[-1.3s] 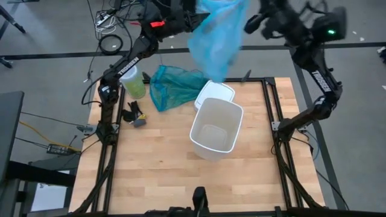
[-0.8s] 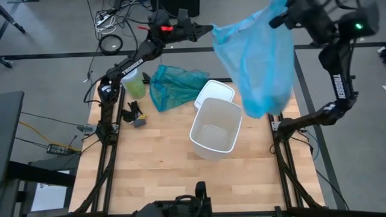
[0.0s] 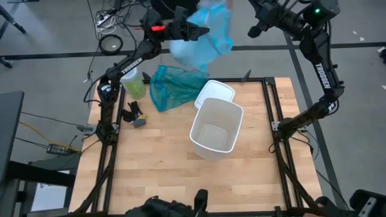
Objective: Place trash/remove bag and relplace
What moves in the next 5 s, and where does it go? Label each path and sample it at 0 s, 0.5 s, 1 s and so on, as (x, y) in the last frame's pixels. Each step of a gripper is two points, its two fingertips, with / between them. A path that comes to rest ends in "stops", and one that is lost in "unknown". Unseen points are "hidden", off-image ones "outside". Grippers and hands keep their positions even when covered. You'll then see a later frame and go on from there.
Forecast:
light blue trash bag: (205, 37) (209, 46) (212, 55) (216, 64) (207, 65) (204, 65) (204, 66) (204, 67) (205, 70) (206, 72) (209, 75)
robot's left gripper: (208, 30)/(208, 30) (208, 30)/(208, 30) (208, 23)/(208, 23) (211, 26)/(211, 26) (203, 17)/(203, 17) (202, 18)/(201, 18) (206, 20)/(206, 20) (199, 12)/(198, 12) (200, 19)/(199, 19) (207, 42)/(206, 43) (206, 52)/(204, 52)
robot's right gripper: outside (247, 11)/(247, 11) (224, 33)/(224, 28) (211, 30)/(213, 26) (218, 34)/(218, 34) (220, 30)/(220, 28) (208, 35)/(209, 29) (206, 38)/(206, 37) (209, 36)/(209, 36) (212, 44)/(214, 39) (227, 50)/(231, 45)

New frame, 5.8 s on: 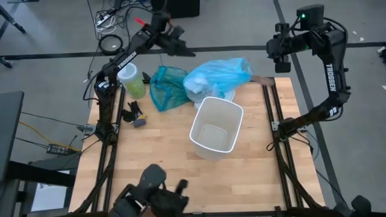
robot's left gripper: (196, 55)/(195, 55) (166, 71)/(166, 73) (158, 88)/(158, 90) (164, 92)/(163, 94) (156, 87)/(156, 90) (158, 81)/(158, 81) (165, 84)/(165, 85) (169, 82)/(169, 82) (171, 88)/(171, 89) (164, 88)/(166, 93) (161, 90)/(163, 95)
robot's right gripper: (264, 48)/(269, 44) (262, 49)/(267, 44) (261, 50)/(266, 45) (260, 50)/(265, 45) (260, 49)/(264, 44) (257, 53)/(262, 48) (252, 60)/(256, 56) (250, 58)/(254, 54) (248, 59)/(251, 55) stops

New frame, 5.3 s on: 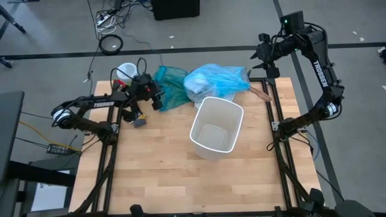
teal trash bag: (175, 87) (175, 87) (171, 82) (167, 65) (173, 66) (180, 78) (179, 88) (191, 97) (206, 105) (209, 109) (205, 112)
robot's left gripper: (163, 87)/(166, 92) (165, 80)/(165, 80) (169, 68)/(169, 69) (164, 45)/(164, 45) (157, 37)/(157, 37) (155, 43)/(155, 43) (153, 35)/(153, 35) (180, 52)/(180, 52) (198, 70)/(198, 70) (191, 78)/(191, 78) (189, 79)/(189, 79)
robot's right gripper: (248, 60)/(251, 56) (248, 60)/(251, 56) (246, 62)/(249, 59) (241, 69)/(242, 65) (230, 65)/(229, 58) (223, 66)/(223, 58) (219, 94)/(219, 94) (220, 109)/(220, 109) (232, 114)/(232, 114) (231, 106)/(231, 106) (218, 122)/(218, 122)

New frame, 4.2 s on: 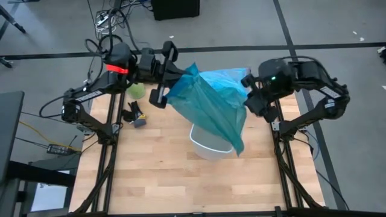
teal trash bag: (211, 107) (207, 110) (204, 113) (206, 110) (207, 108) (204, 109) (204, 111) (203, 113) (197, 113) stops
robot's left gripper: (193, 77)/(193, 77) (188, 77)/(188, 77) (191, 82)/(191, 82) (190, 77)/(190, 77) (184, 70)/(184, 70) (181, 72)/(181, 72) (181, 74)/(181, 74) (181, 79)/(181, 79) (181, 79)/(181, 79) (190, 77)/(190, 77) (197, 71)/(197, 72)
robot's right gripper: (240, 104)/(240, 104) (224, 113)/(224, 113) (220, 121)/(220, 121) (233, 104)/(233, 104) (236, 97)/(236, 97) (236, 110)/(234, 103) (230, 78)/(230, 78) (224, 109)/(224, 109) (217, 125)/(217, 125) (214, 116)/(214, 116) (206, 121)/(206, 121)

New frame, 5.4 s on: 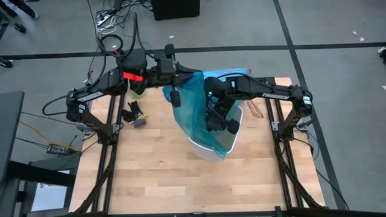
teal trash bag: (195, 112) (201, 115) (203, 107) (204, 106) (204, 105) (204, 105) (201, 102) (199, 96) (206, 107) (217, 118) (217, 118)
robot's left gripper: (200, 72)/(201, 73) (212, 83)/(212, 84) (219, 68)/(219, 68) (220, 65)/(220, 65) (219, 59)/(219, 59) (218, 66)/(218, 66) (205, 62)/(205, 63) (199, 61)/(199, 61) (215, 79)/(215, 79) (218, 96)/(218, 96) (225, 115)/(225, 115)
robot's right gripper: (204, 130)/(204, 130) (222, 127)/(222, 127) (233, 130)/(233, 130) (245, 145)/(245, 145) (239, 163)/(239, 163) (230, 152)/(230, 152) (231, 144)/(231, 144) (215, 123)/(215, 123) (225, 108)/(225, 108) (219, 91)/(219, 91) (229, 85)/(229, 85)

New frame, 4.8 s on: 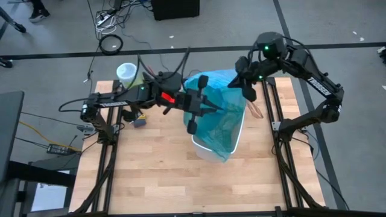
teal trash bag: (217, 118) (217, 118) (217, 118) (214, 122) (211, 126) (208, 130) (210, 131) (210, 131) (209, 131) stops
white trash bin: (218, 130) (218, 130) (218, 130) (216, 135) (213, 139) (211, 143) (210, 143) stops
robot's left gripper: (222, 110)/(222, 110) (225, 113)/(225, 113) (224, 114)/(224, 114) (225, 114)/(225, 114) (225, 115)/(225, 115) (227, 109)/(227, 110) (228, 105)/(228, 105) (218, 117)/(218, 118) (214, 129)/(214, 130) (210, 137)/(209, 137) (213, 133)/(213, 133)
robot's right gripper: (226, 82)/(226, 82) (234, 85)/(234, 85) (239, 75)/(239, 75) (233, 71)/(233, 71) (226, 104)/(226, 104) (220, 114)/(220, 114) (224, 135)/(224, 135) (243, 149)/(243, 149) (232, 133)/(232, 133) (212, 140)/(212, 140) (205, 138)/(205, 138)

